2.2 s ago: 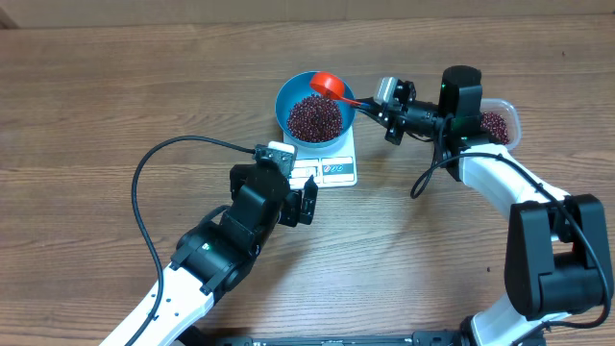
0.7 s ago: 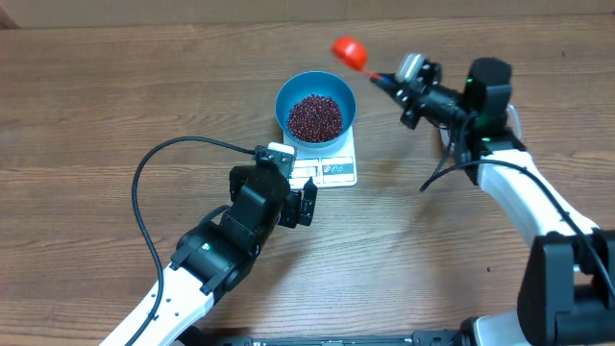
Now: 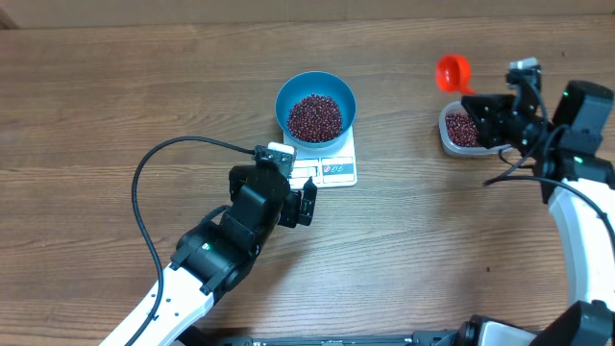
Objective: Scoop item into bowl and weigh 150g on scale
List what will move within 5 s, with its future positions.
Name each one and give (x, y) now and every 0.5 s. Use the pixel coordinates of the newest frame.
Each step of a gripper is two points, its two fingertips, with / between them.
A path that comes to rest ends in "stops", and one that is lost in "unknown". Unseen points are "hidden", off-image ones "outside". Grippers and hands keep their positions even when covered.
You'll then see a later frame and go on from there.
red scoop with blue handle: (457, 79) (467, 117) (491, 117) (499, 122) (495, 125) (490, 128) (481, 129) (473, 129) (468, 130) (464, 130) (469, 131)
robot's right gripper: (467, 99)/(467, 99) (475, 133)/(475, 133) (497, 131)/(497, 131) (498, 137)/(498, 137) (497, 143)/(497, 143) (490, 148)/(490, 148) (477, 148)/(477, 148) (468, 148)/(468, 148) (460, 146)/(460, 146) (458, 145)/(458, 145) (468, 145)/(468, 145)

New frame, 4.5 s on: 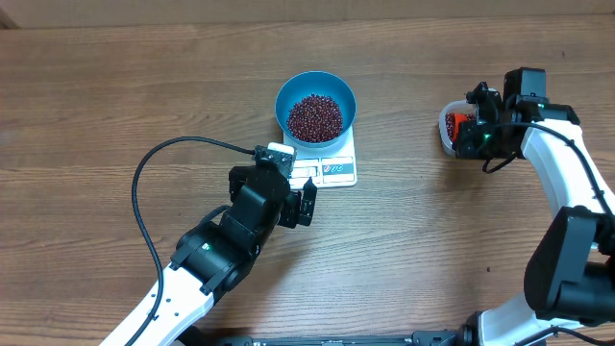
red scoop with blue handle: (464, 130) (469, 131) (474, 132) (479, 128) (476, 121) (443, 114) (390, 104) (355, 101) (340, 102) (332, 104) (332, 106)
robot's right gripper: (458, 145)/(458, 145) (468, 145)/(468, 145) (477, 144)/(477, 144) (485, 140)/(485, 140) (488, 135)/(488, 135) (455, 129)/(455, 129) (400, 117)/(400, 117) (367, 117)/(367, 117) (357, 114)/(357, 114) (348, 118)/(348, 118) (351, 122)/(351, 122)

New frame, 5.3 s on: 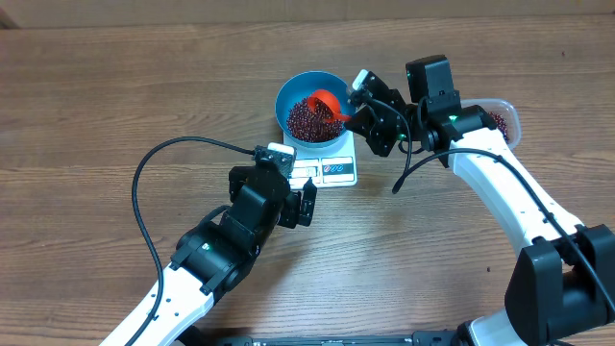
red scoop with blue handle: (332, 108) (333, 107) (334, 105) (340, 95) hidden hidden hidden hidden hidden hidden hidden
robot's right gripper: (351, 122)/(351, 122) (353, 121)/(353, 121) (354, 119)/(354, 119) (359, 108)/(359, 108) (411, 86)/(411, 86) (472, 113)/(472, 113) (492, 138)/(492, 138) (494, 151)/(494, 151) (490, 149)/(490, 149) (495, 150)/(495, 150) (497, 147)/(497, 147)

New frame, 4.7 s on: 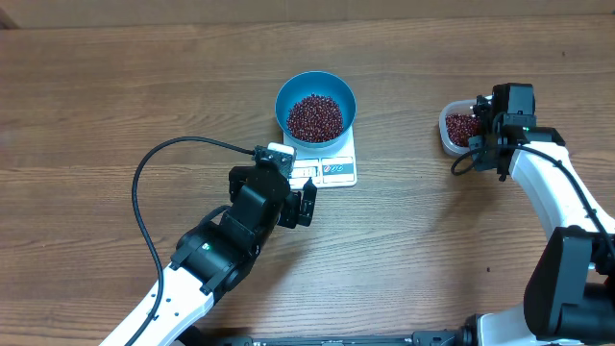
robot's right gripper: (496, 150)/(496, 150) (496, 145)/(496, 145) (491, 144)/(491, 144) (488, 146)/(488, 146) (483, 146)/(483, 146) (479, 148)/(479, 148) (472, 149)/(472, 149) (461, 168)/(461, 168) stops

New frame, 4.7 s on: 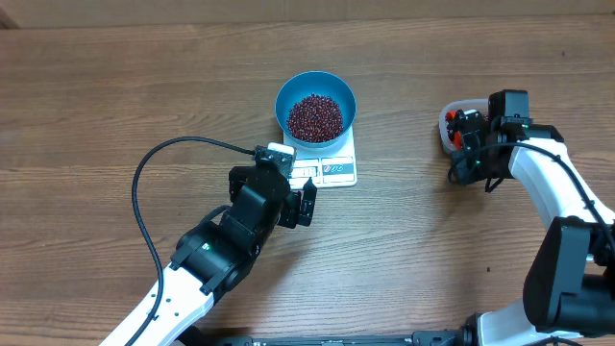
red scoop with blue handle: (457, 135) (464, 137) (471, 140) (475, 141) (476, 139) (477, 137) (480, 135) (482, 134) (484, 133) (483, 137) (483, 138)
robot's right gripper: (460, 167)/(460, 167) (471, 169)/(471, 169) (470, 166)/(475, 165) (468, 166)/(478, 165) (474, 162)/(474, 162) (478, 155)/(483, 154) (486, 149)/(489, 149) (487, 144)/(492, 144) (490, 138)/(494, 138) (491, 135)/(494, 134) (488, 139)/(502, 140)

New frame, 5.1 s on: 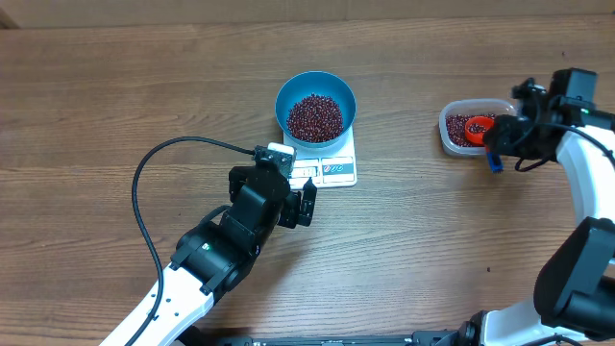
robot's right gripper: (491, 138)/(505, 141) (512, 128)/(527, 163) (512, 135)/(521, 172) (514, 153)/(515, 190) (510, 155)/(506, 190) (493, 145)/(492, 182) (500, 142)/(499, 179) (501, 147)/(499, 184) (501, 148)/(499, 184) (495, 147)/(492, 178) (495, 155)/(494, 173)

